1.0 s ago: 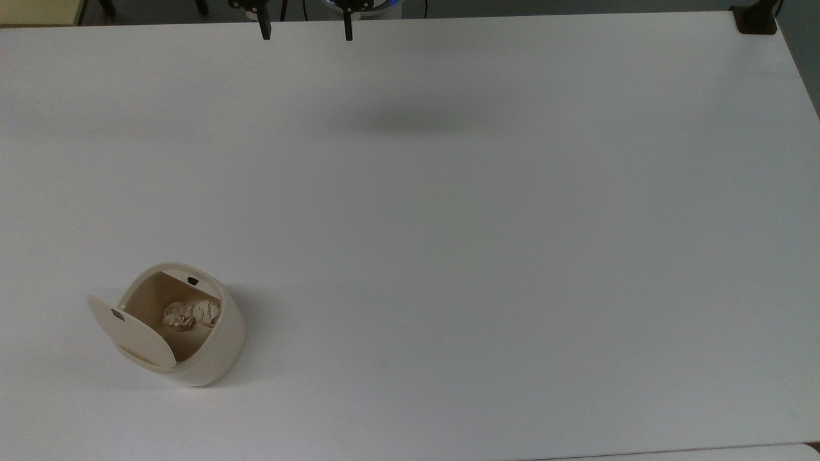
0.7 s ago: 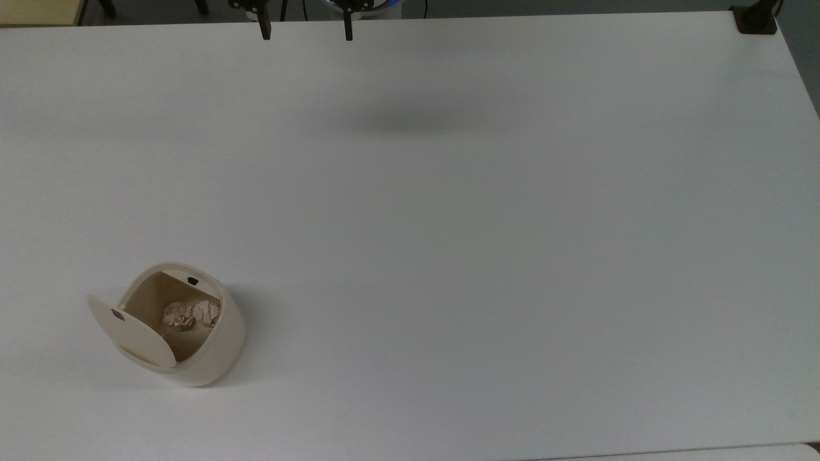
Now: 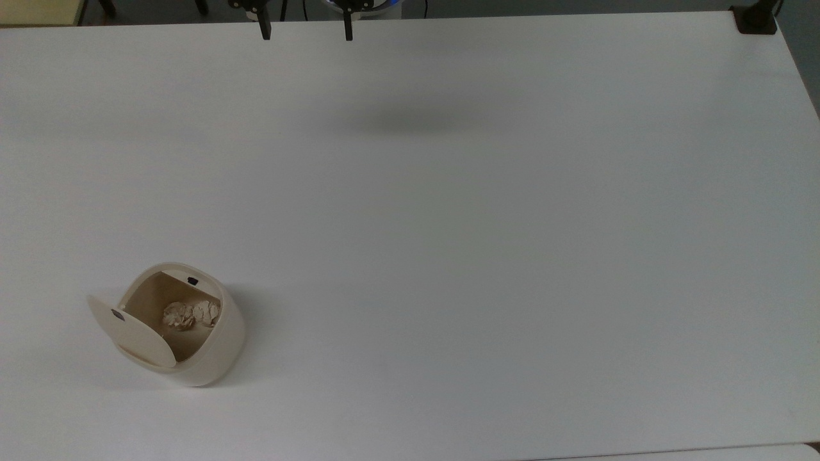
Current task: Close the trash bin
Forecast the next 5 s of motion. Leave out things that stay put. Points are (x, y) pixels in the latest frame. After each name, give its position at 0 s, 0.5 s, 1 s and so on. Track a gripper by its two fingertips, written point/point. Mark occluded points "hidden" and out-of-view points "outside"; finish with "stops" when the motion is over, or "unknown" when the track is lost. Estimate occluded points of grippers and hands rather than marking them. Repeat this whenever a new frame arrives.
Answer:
beige trash bin lid: (132, 332) (132, 332) (132, 332) (132, 332) (132, 332) (132, 332) (132, 332) (133, 332) (137, 329) (143, 326) (158, 318)
gripper: (271, 37)/(346, 38) (270, 37)/(344, 38) (247, 83)/(317, 92) (171, 166)/(212, 183) (105, 224)/(112, 230) (82, 267)/(82, 268) (82, 302)/(82, 303) (93, 315)/(93, 316) (97, 317)/(98, 318) (110, 319)/(110, 319) (150, 319)/(150, 319)

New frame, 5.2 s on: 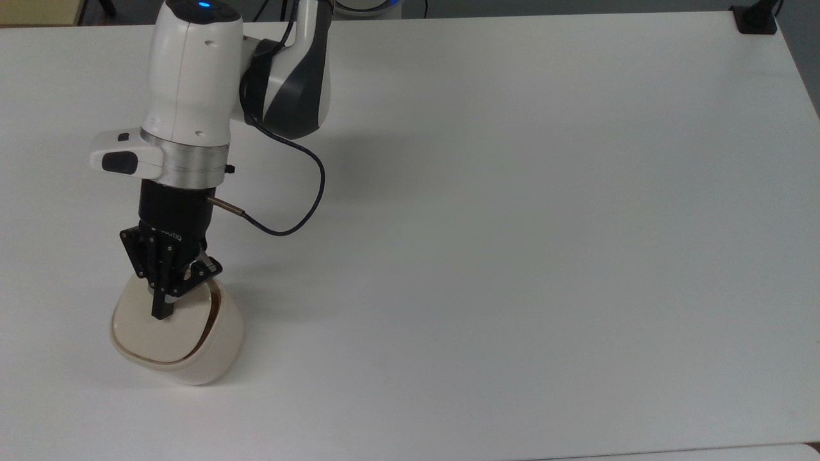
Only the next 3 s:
beige trash bin: (178, 324) (182, 321) (185, 318) (187, 309) stops
beige trash bin lid: (163, 315) (171, 311) (174, 308) (177, 298) stops
gripper: (160, 317)/(161, 317) (176, 314)/(177, 314) (179, 310)/(180, 310) (202, 243)/(202, 243) (256, 105)/(257, 105) outside outside/(346, 3)

